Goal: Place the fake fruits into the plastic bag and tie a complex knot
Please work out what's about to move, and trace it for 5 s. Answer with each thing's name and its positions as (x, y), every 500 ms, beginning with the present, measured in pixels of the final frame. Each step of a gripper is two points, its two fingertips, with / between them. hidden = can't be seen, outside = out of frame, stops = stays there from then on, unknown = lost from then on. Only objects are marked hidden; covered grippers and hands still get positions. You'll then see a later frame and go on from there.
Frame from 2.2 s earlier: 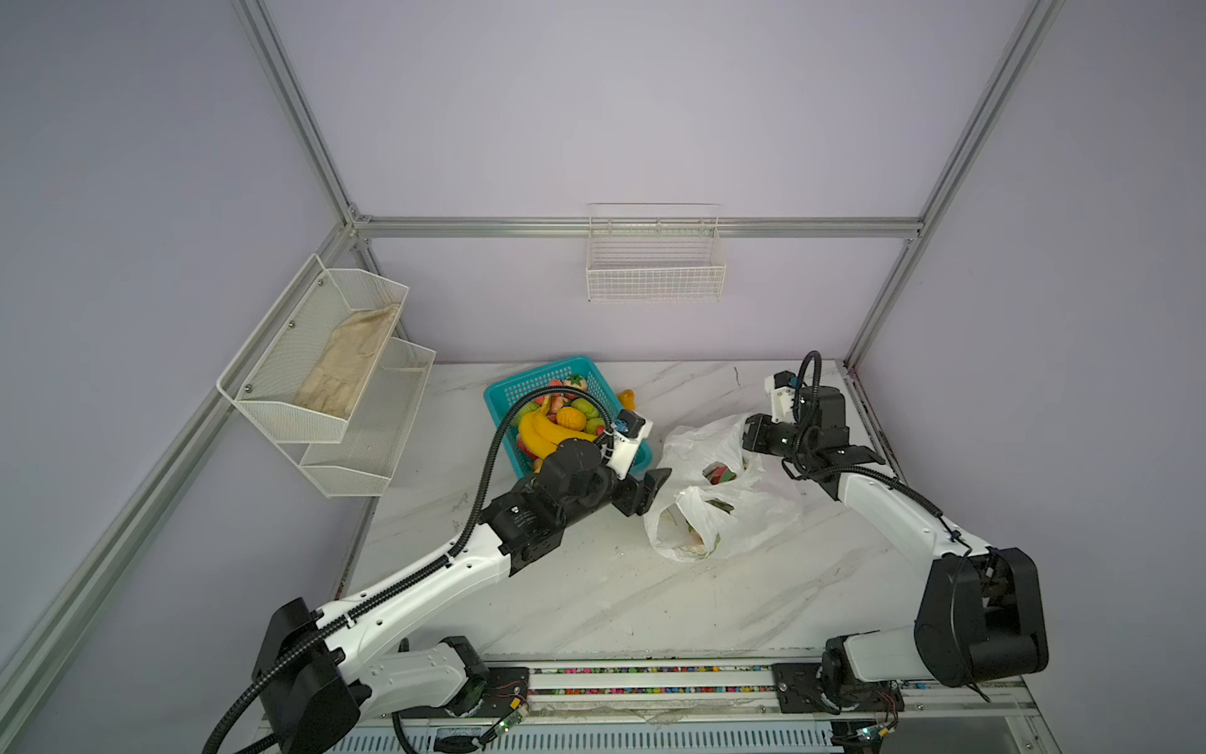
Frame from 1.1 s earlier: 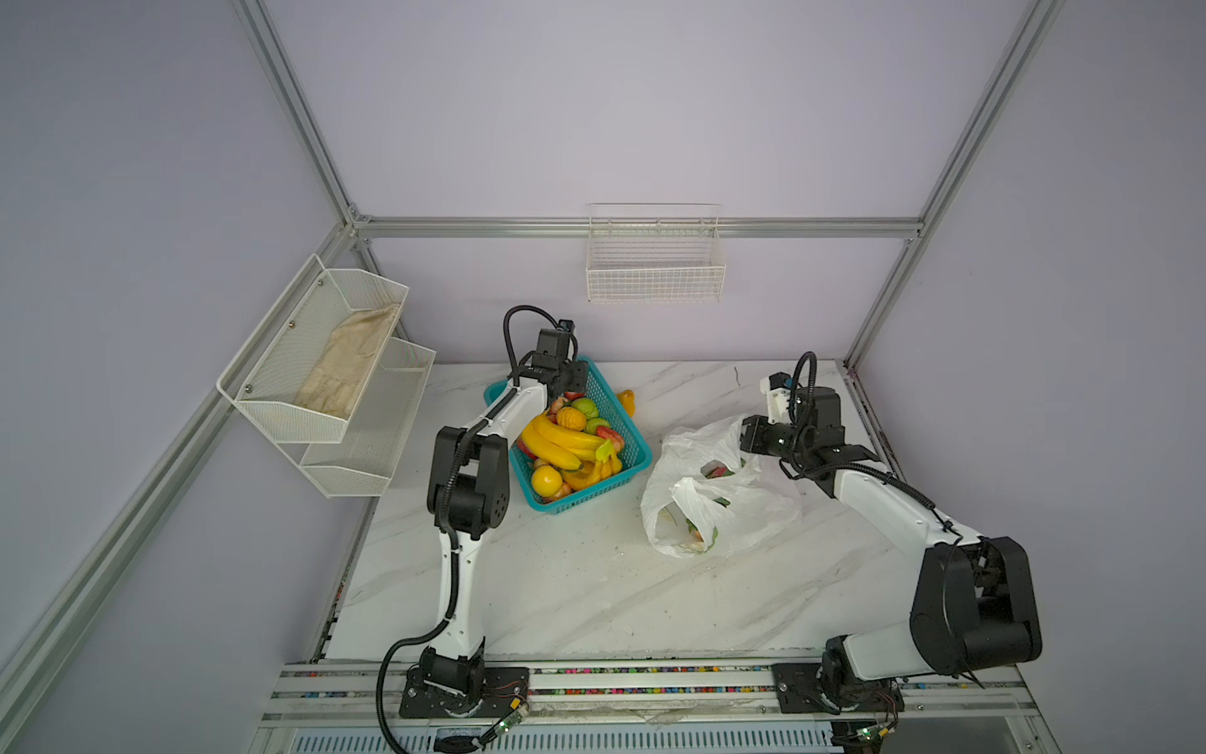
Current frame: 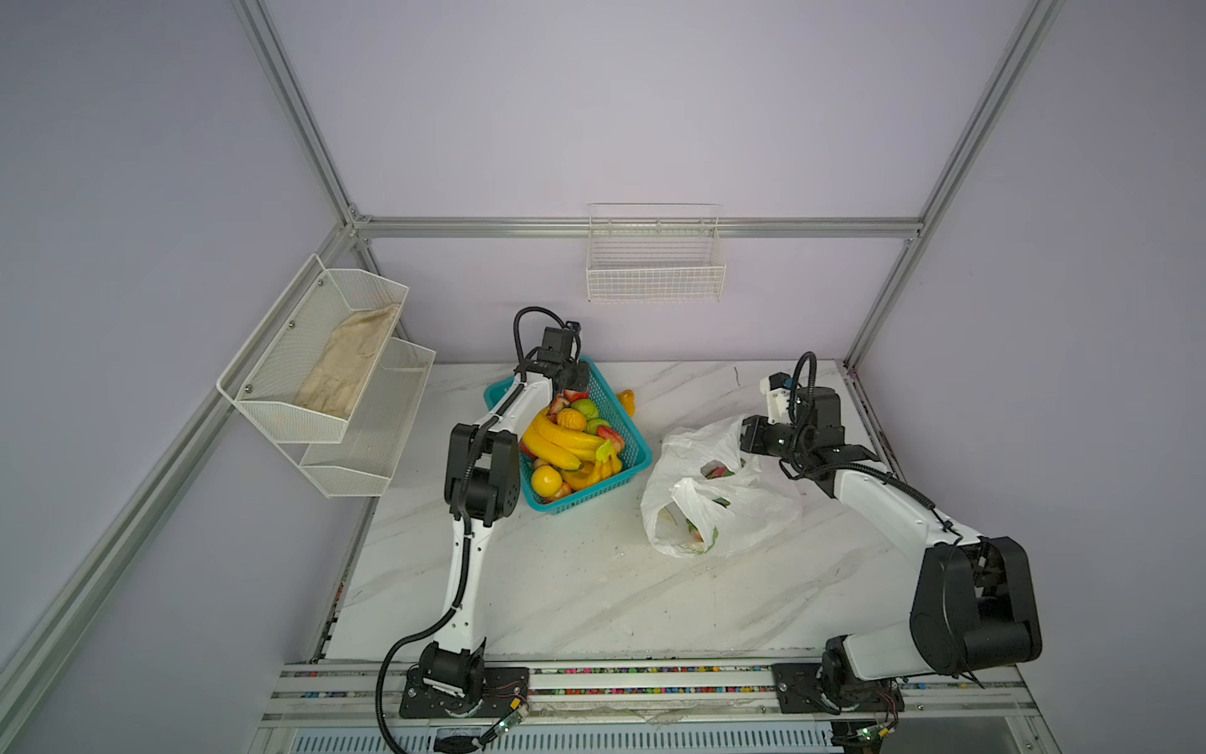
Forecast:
red apple: (575, 392) (577, 371) (574, 391) (561, 409) (550, 403) (551, 402) hidden hidden (571, 415) (615, 440) (678, 493)
robot's left gripper: (576, 372)/(578, 372) (571, 346)/(572, 346) (565, 365)/(566, 365) (549, 387)/(550, 387) (541, 376)/(545, 375) (523, 370)/(543, 364) (535, 383)/(567, 380) (542, 397)/(570, 399) (545, 393)/(567, 395) (589, 408)/(613, 414) (685, 506)/(704, 523)

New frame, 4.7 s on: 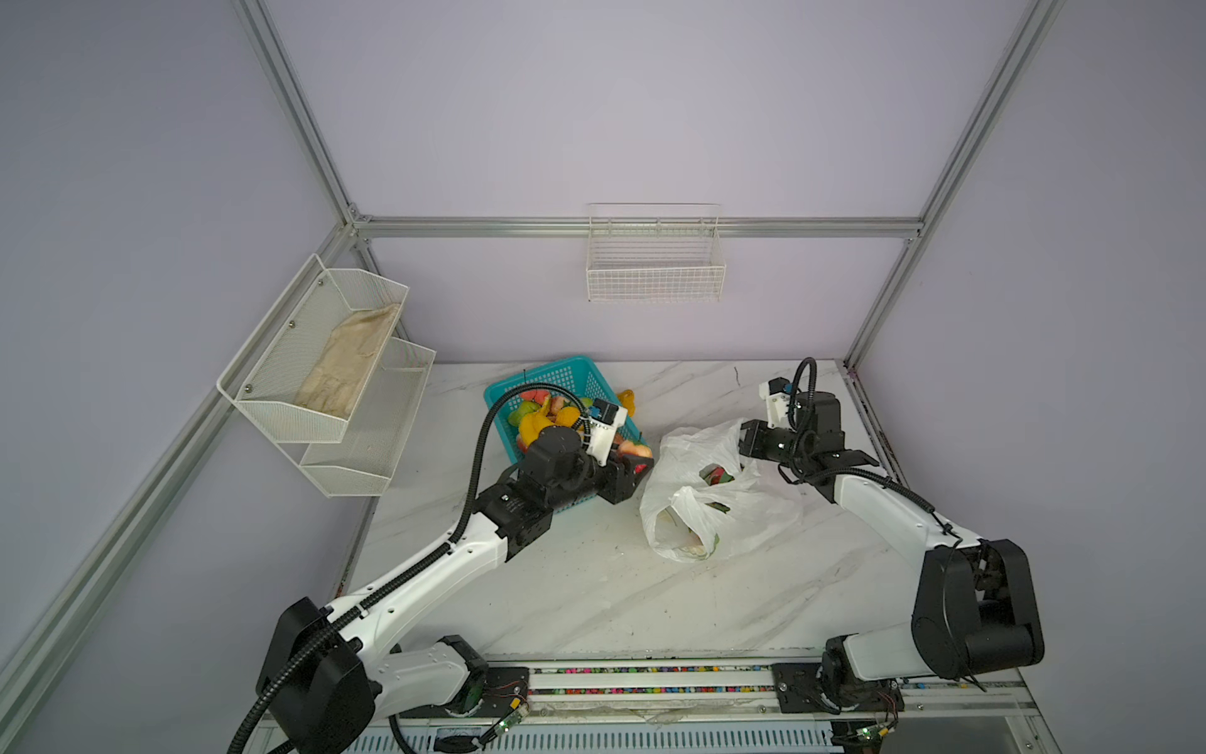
red apple: (635, 458) (699, 510) hidden (712, 520) stops
yellow lemon with leaves: hidden (546, 481) (546, 481) (546, 481) hidden hidden (546, 481) (548, 478) (550, 476) (569, 470) (594, 464)
robot's left gripper: (628, 449)/(650, 460) (694, 527)/(712, 545) (701, 505)/(727, 527) (691, 478)/(718, 508) (598, 440)/(633, 454) (534, 470)/(571, 478) (529, 461)/(565, 472) (533, 473)/(566, 484) (537, 475)/(561, 483) (575, 449)/(600, 459) (584, 458)/(608, 467)

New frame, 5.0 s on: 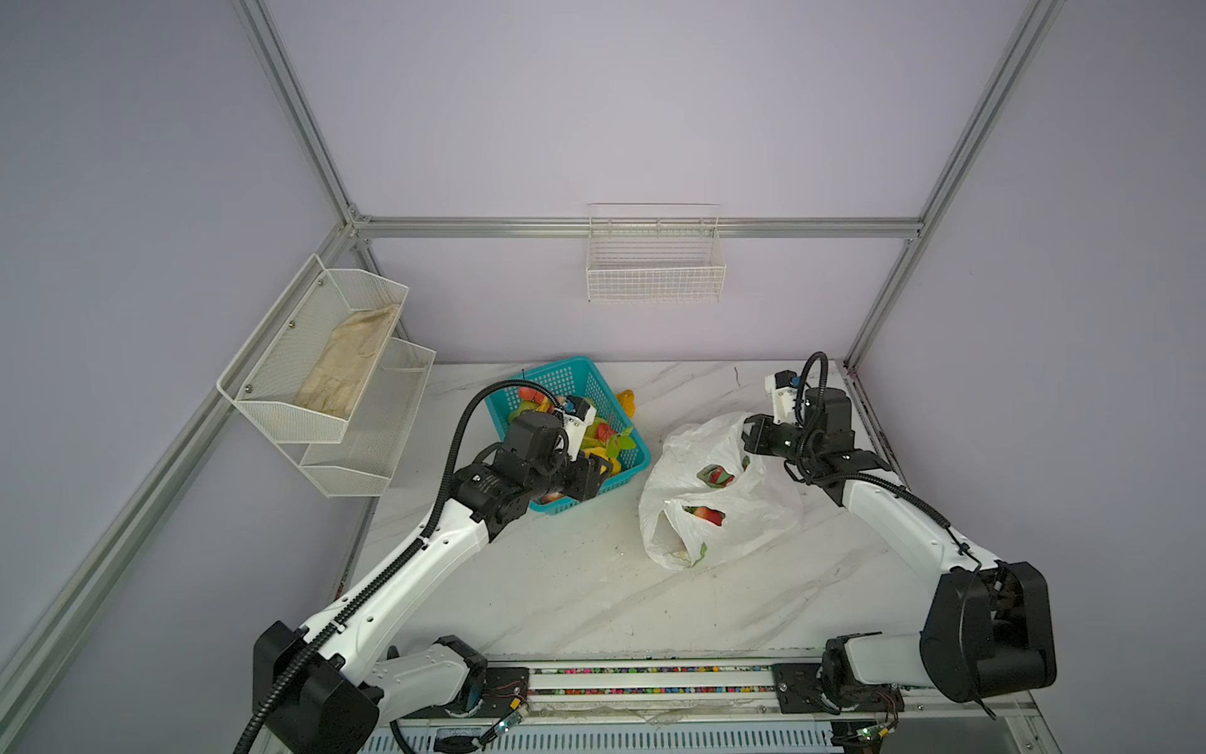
red apple: (712, 516) (715, 516) (732, 506) (735, 496) (731, 490) (729, 487) (730, 486) (731, 484) hidden hidden hidden
yellow lemon with leaves: (596, 464) (659, 507) (706, 537) (719, 537) (726, 537) (722, 535) (721, 533) (722, 533) hidden hidden hidden
robot's left gripper: (586, 458)/(611, 468) (650, 500)/(667, 521) (683, 528)/(697, 550) (708, 503)/(727, 525) (699, 493)/(722, 523) (645, 487)/(677, 514) (659, 520)/(689, 534) (678, 528)/(681, 530) (711, 509)/(712, 509) (678, 474)/(679, 474) (628, 476)/(650, 482)
robot's right gripper: (735, 423)/(736, 424) (735, 423)/(736, 424) (734, 424)/(735, 424) (737, 426)/(738, 426) (742, 425)/(743, 425) (742, 427)/(743, 427) (740, 428)/(741, 429) (740, 428)/(741, 428) (756, 405)/(757, 406) (752, 403)/(753, 403) (740, 414)/(741, 414)

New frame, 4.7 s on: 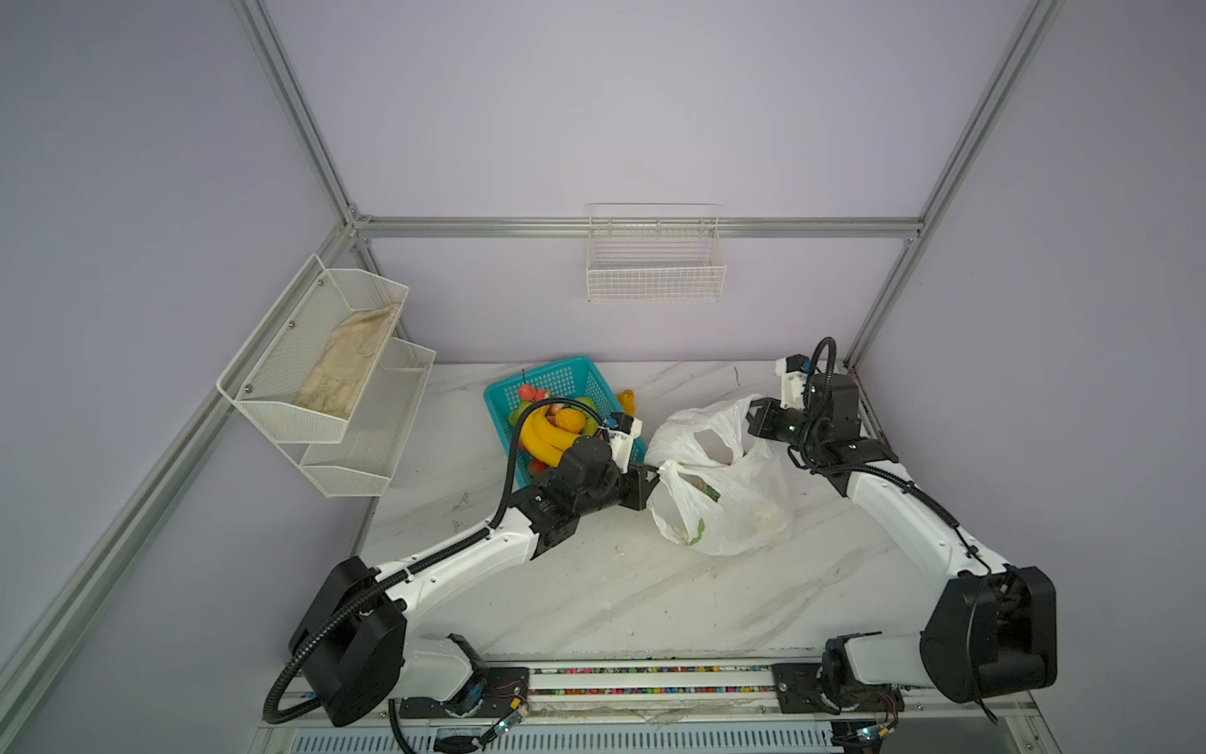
orange fruit: (569, 418) (569, 418) (569, 418) hidden (569, 418) (569, 418) (569, 418) hidden (597, 454) (686, 518) (698, 513)
robot's left gripper: (658, 472)/(663, 474) (601, 458)/(630, 466) (537, 437)/(570, 435) (550, 397)/(581, 402) (560, 400)/(592, 412) (557, 414)/(588, 426) (562, 415)/(585, 423) (558, 374)/(584, 379) (591, 442)/(616, 451) (675, 498)/(696, 514) (687, 492)/(711, 510)

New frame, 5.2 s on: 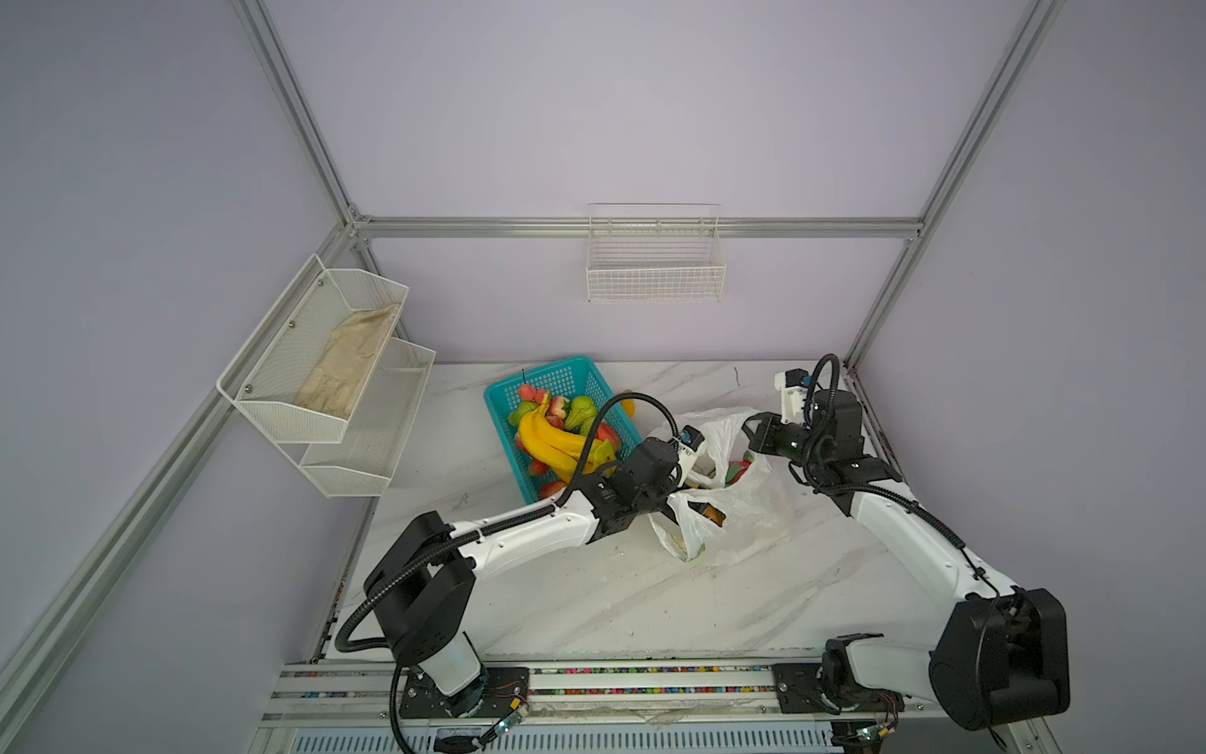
white plastic bag: (722, 484) (715, 486) (714, 485) (724, 471) (734, 460) (731, 459) (719, 458) (697, 459) (676, 455) (680, 448) (678, 445)
red apple: (737, 473) hidden hidden (720, 467) (725, 482) hidden hidden (722, 479) hidden (712, 498) hidden
yellow lemon with leaves: hidden hidden hidden (741, 492) hidden hidden (739, 488) (720, 486) (699, 488) hidden (709, 475)
orange fruit: (703, 511) hidden hidden (726, 516) (735, 515) (742, 510) (741, 502) hidden hidden hidden hidden
robot's left gripper: (684, 477)/(713, 499) (641, 463)/(675, 485) (624, 485)/(655, 495) (671, 496)/(672, 496) (716, 473)/(716, 473) (723, 483)/(724, 483) (732, 483)/(732, 483) (665, 451)/(666, 452) (686, 474)/(687, 474) (683, 464)/(684, 464) (675, 455)/(676, 455)
robot's right gripper: (741, 419)/(741, 420) (742, 421)/(743, 421) (739, 425)/(740, 426) (744, 397)/(745, 397) (762, 381)/(763, 381) (737, 381)/(739, 381) (673, 377)/(674, 377) (615, 388)/(615, 388) (608, 392)/(613, 391) (682, 365)/(722, 360) (708, 404)/(743, 389)

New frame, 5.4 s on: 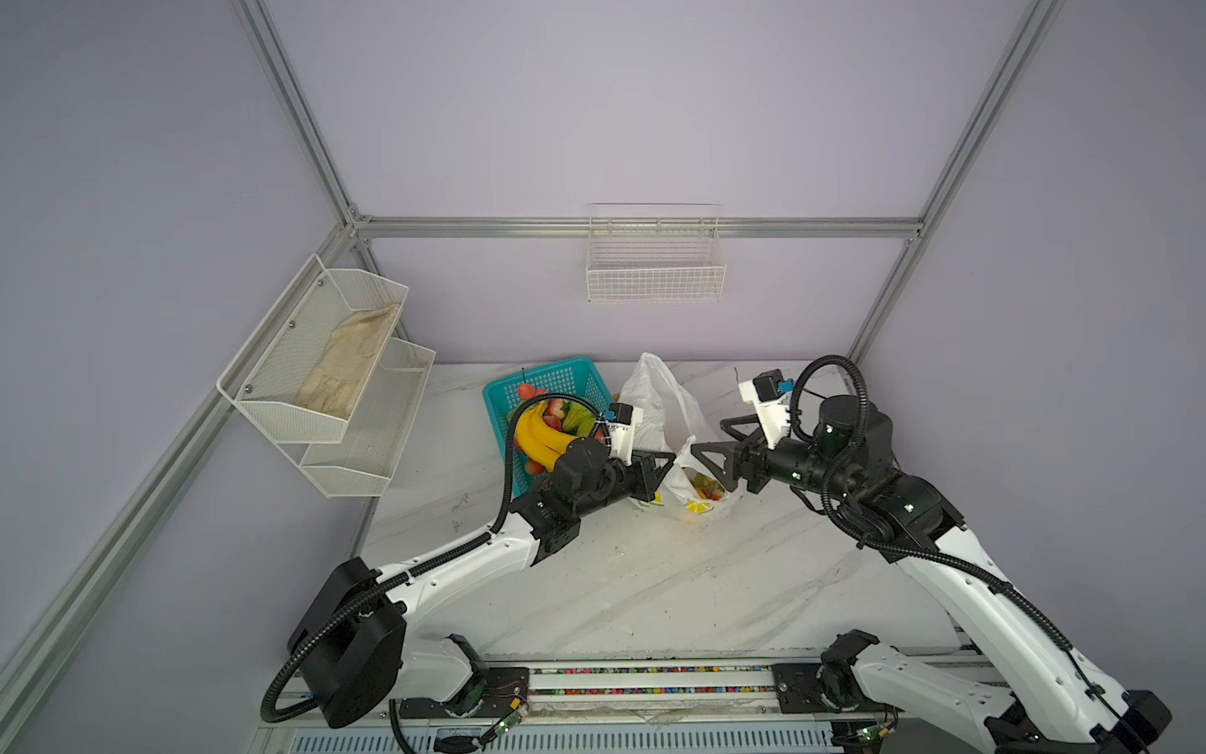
red apple: (712, 490) (710, 490) (704, 491) (697, 493) (692, 494) (692, 494) (689, 488) (686, 483) (686, 486) (688, 486) hidden
robot's left gripper: (674, 457)/(674, 457) (673, 458)/(674, 458) (626, 460)/(645, 465) (644, 419)/(674, 445) (689, 419)/(698, 451) (674, 435)/(678, 469) (661, 440)/(664, 476) (648, 434)/(650, 446) (654, 401)/(661, 415) (668, 440)/(674, 476) (656, 433)/(656, 466)
robot's right gripper: (693, 448)/(720, 425) (685, 447)/(693, 441) (721, 408)/(722, 407) (731, 400)/(732, 400) (744, 412)/(746, 412) (751, 408)/(752, 408) (757, 406)/(758, 406) (761, 407)/(762, 407) (765, 407)/(766, 407) stops

